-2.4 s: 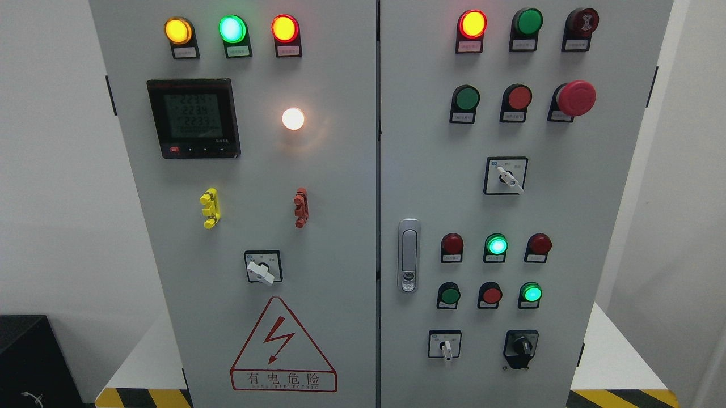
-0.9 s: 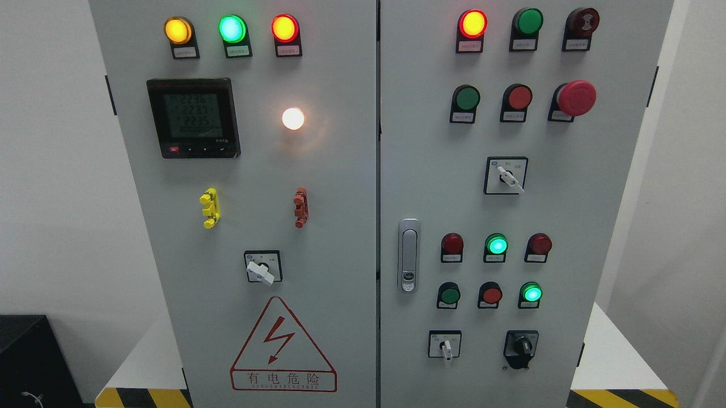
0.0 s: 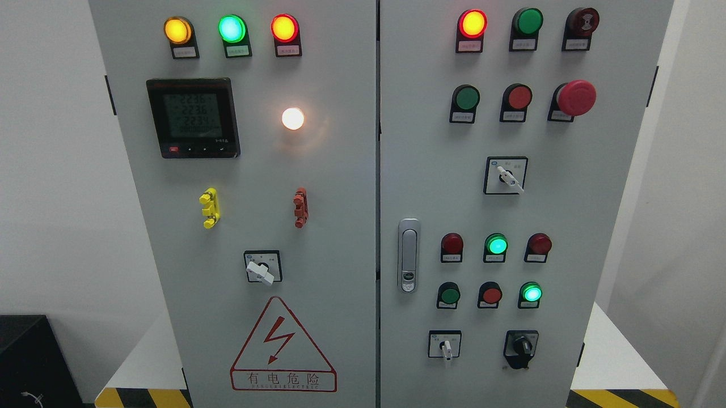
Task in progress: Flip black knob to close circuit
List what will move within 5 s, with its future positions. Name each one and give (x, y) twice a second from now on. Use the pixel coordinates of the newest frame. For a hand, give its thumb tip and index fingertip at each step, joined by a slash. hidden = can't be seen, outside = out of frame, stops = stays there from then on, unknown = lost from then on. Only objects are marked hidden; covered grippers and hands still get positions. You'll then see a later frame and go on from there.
right robot hand: outside outside outside outside (514, 381)/(556, 371) (513, 373)/(556, 363) (513, 366)/(557, 355) stops

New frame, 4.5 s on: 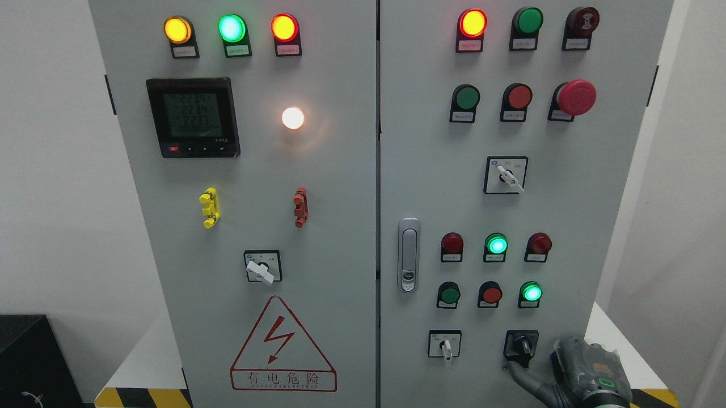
right robot hand: (512, 364)/(555, 355) (510, 363)/(555, 354) (512, 362)/(557, 354) (514, 362)/(560, 353) (517, 362)/(563, 353) stops

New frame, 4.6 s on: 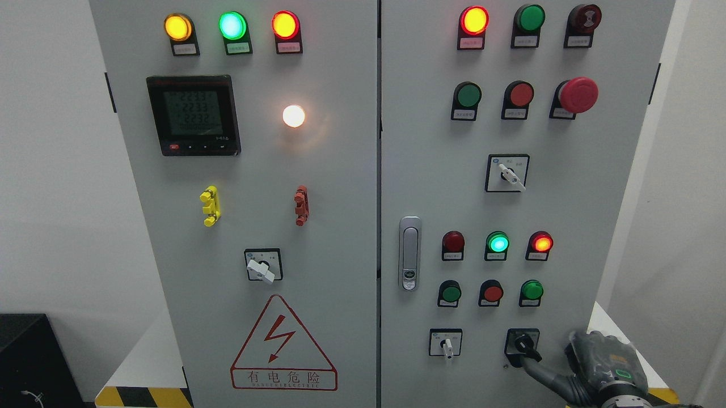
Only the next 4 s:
right robot hand: (525, 362)/(569, 349) (521, 362)/(565, 350) (517, 362)/(561, 351) (513, 364)/(556, 352) (508, 366)/(550, 354) (507, 380)/(549, 366) (515, 385)/(540, 389) (512, 390)/(531, 388) (510, 396)/(522, 388)

